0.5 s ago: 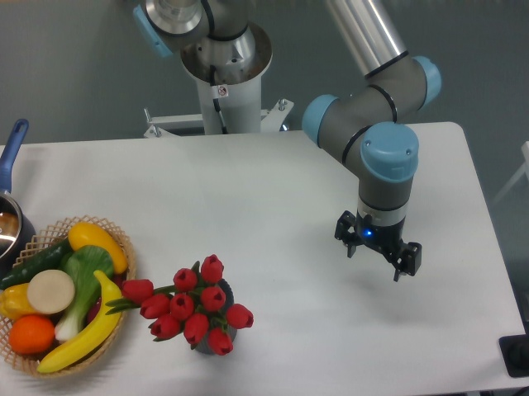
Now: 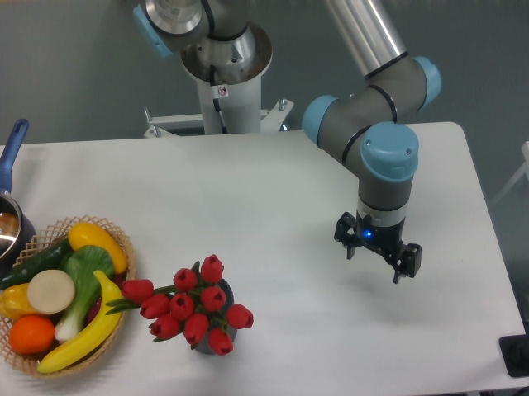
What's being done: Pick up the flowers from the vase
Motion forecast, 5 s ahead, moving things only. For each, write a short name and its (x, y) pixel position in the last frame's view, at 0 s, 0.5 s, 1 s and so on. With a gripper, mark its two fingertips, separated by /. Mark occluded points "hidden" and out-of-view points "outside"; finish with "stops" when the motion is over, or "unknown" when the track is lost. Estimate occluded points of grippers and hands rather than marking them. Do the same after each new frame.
gripper: (394, 276)/(351, 254) (364, 311)/(319, 284) (306, 311)/(263, 276) (279, 302)/(237, 264) (250, 286)/(211, 247) (241, 303)/(202, 262) (233, 315)/(193, 273) (227, 318)/(188, 276) (206, 315)/(184, 290) (194, 303)/(194, 303) (199, 295)/(199, 295)

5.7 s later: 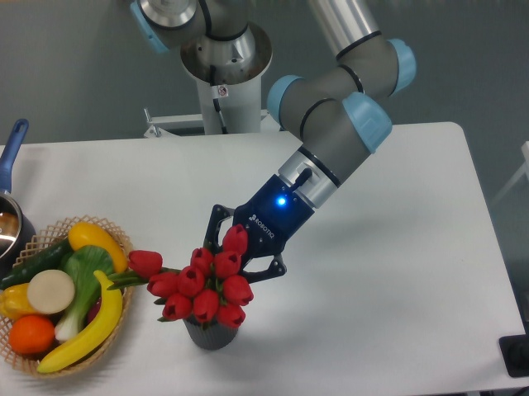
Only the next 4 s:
red tulip bouquet: (198, 285) (206, 284) (214, 275) (224, 265) (243, 252) (262, 239) (303, 223) (358, 234) (381, 260)
gripper: (205, 285)/(205, 285) (209, 284)/(209, 284) (213, 276)/(213, 276) (221, 269)/(221, 269) (235, 259)/(235, 259) (253, 250)/(253, 250) (290, 240)/(290, 240) (366, 242)/(366, 242) (385, 265)/(385, 265)

